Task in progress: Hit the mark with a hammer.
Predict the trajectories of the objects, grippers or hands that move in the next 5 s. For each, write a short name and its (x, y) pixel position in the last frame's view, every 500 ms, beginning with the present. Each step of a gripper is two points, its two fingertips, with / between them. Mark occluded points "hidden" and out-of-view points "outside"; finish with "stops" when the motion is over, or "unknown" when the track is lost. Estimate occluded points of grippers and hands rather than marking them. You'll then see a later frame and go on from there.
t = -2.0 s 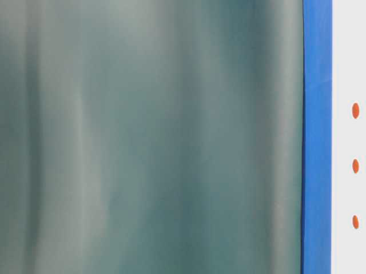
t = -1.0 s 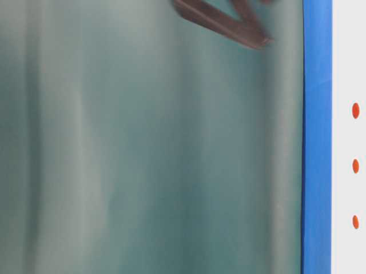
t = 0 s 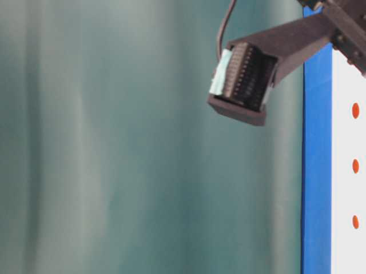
wooden mallet: hidden hidden hidden (306, 188) (268, 174) (240, 174) (196, 177) (186, 177) stops
robot's left gripper: outside outside outside outside outside outside outside outside outside outside (151, 243)/(118, 251)
robot's right gripper: outside outside outside (314, 169)/(313, 168) (266, 176)/(265, 173) (242, 176)/(239, 174) (189, 186)/(181, 185) (187, 186)/(177, 185) stops

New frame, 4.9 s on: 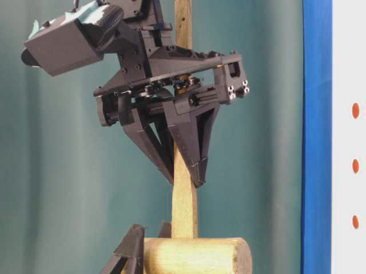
wooden mallet: (185, 178) (193, 178) (202, 179) (211, 180) (213, 181) (212, 181) (215, 180) (226, 175) (238, 169) (242, 160) (247, 150)
robot's left gripper: (153, 242)/(115, 252) (142, 247)/(119, 253) (148, 248)/(129, 254) (148, 251)/(147, 262) (148, 253)/(147, 264) (145, 254)/(144, 266) (144, 257)/(142, 270) (139, 271)/outside outside outside outside
robot's right gripper: (185, 187)/(175, 186) (184, 188)/(174, 186) (224, 186)/(171, 181) (214, 179)/(181, 172) (232, 173)/(217, 165) (230, 168)/(229, 167) (229, 169)/(228, 168) (238, 165)/(237, 164) (258, 144)/(257, 143) (253, 142)/(252, 141) (248, 138)/(247, 136)

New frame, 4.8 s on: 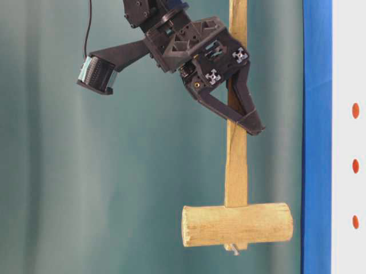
wooden mallet: (237, 150) (265, 150) (293, 151) (243, 121) (255, 109) (289, 99) (250, 67) (303, 60) (282, 69) (245, 76) (245, 137)
robot's right gripper: (247, 138)/(247, 136) (254, 139)/(253, 137) (322, 136)/(320, 135) (252, 96)/(252, 95) (279, 83)/(278, 82) (309, 77)/(307, 76) (257, 17)/(256, 18) (338, 10)/(336, 10) (266, 25)/(265, 25) (265, 32)/(264, 32) (261, 119)/(260, 119)

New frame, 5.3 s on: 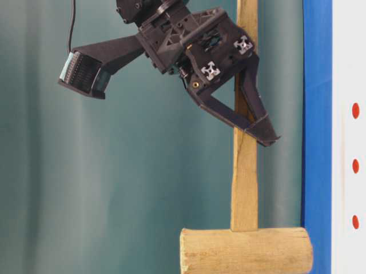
wooden mallet: (246, 168) (246, 168) (246, 168) (246, 168) (246, 168) (249, 170) (272, 176) (281, 186) (275, 193) (269, 200) (269, 201)
robot's left gripper: outside outside (183, 265)/outside (186, 238)/(187, 254) (191, 242)/(194, 251) (190, 243)/(192, 252) (202, 246)/(203, 254) (227, 258)/(205, 255) outside/(184, 267) outside outside
robot's right gripper: (260, 149)/(259, 148) (260, 149)/(260, 148) (259, 150)/(258, 148) (259, 150)/(258, 149) (258, 150)/(258, 149) (257, 150)/(257, 149) (245, 160)/(240, 144) (238, 159)/(230, 147) (248, 159)/(230, 150) (294, 162)/(265, 154) (286, 157)/(281, 156)

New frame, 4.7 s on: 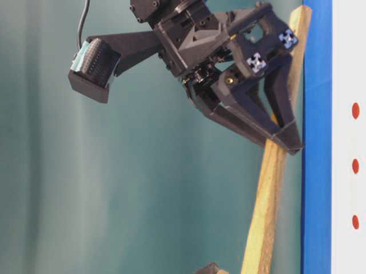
wooden mallet: (266, 203) (271, 200) (275, 197) (281, 186) (295, 151) hidden hidden hidden hidden hidden hidden
robot's left gripper: outside outside outside/(200, 270) outside/(186, 269) outside outside outside outside outside stops
robot's right gripper: (285, 160)/(272, 156) (286, 156)/(281, 155) (290, 155)/(285, 154) (288, 144)/(284, 143) (277, 84)/(274, 85) (279, 80)/(277, 81) (355, 97)/(349, 99) outside outside outside outside

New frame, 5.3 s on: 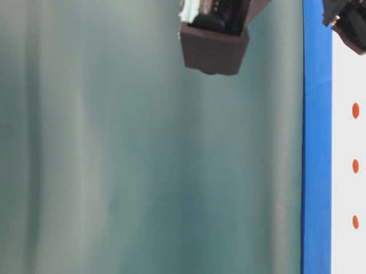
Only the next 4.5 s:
robot's right gripper: outside outside (259, 88)/(256, 98) (192, 49)/(199, 52) outside outside outside stops

